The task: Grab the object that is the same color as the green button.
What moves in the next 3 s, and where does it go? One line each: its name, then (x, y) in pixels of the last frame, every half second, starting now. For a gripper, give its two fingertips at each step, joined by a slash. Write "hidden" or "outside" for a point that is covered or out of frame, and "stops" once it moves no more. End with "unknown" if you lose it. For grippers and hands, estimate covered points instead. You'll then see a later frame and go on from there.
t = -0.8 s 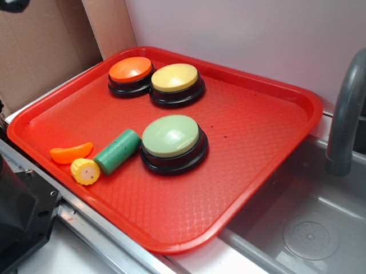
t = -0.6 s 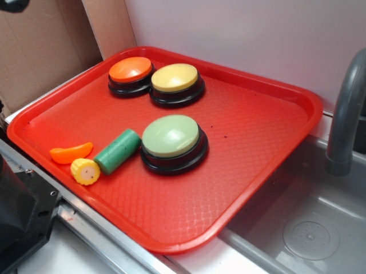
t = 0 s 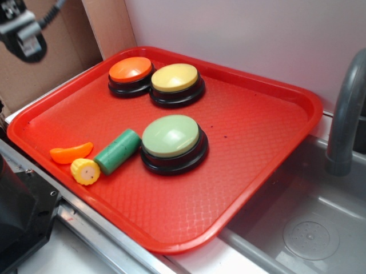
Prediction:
green cylinder: (118, 151) (118, 151) (118, 151) (117, 151) (118, 149) (110, 132) (90, 65)
robot's right gripper: (21, 45)/(43, 59) (57, 98)/(73, 120) (93, 124)/(109, 148) (105, 143)/(121, 167) (110, 149)/(122, 164) (100, 143)/(114, 156) (78, 68)/(97, 75)

